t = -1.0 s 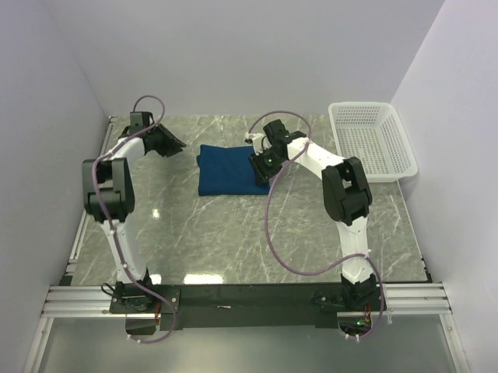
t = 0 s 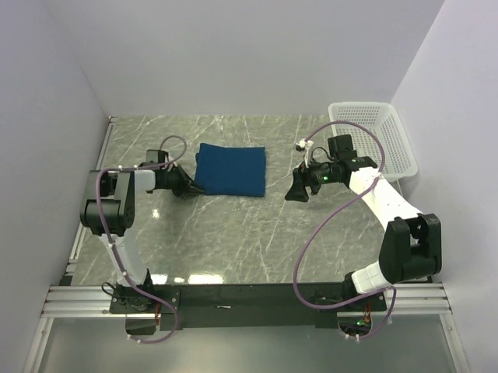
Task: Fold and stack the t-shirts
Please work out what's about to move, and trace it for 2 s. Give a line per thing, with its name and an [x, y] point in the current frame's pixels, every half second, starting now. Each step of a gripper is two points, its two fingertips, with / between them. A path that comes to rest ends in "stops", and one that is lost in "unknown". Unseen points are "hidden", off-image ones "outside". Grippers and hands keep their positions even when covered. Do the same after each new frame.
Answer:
folded blue t-shirt: [231, 170] [191, 167] [150, 163] stops
robot's left gripper: [203, 191]/[203, 191] [157, 185]/[157, 185] [115, 176]/[117, 173] [88, 169]/[105, 148] [148, 168]/[173, 165]
robot's right gripper: [285, 197]/[293, 186] [285, 199]/[291, 188] [285, 200]/[292, 189] [298, 188]/[311, 173] [337, 170]/[367, 168]

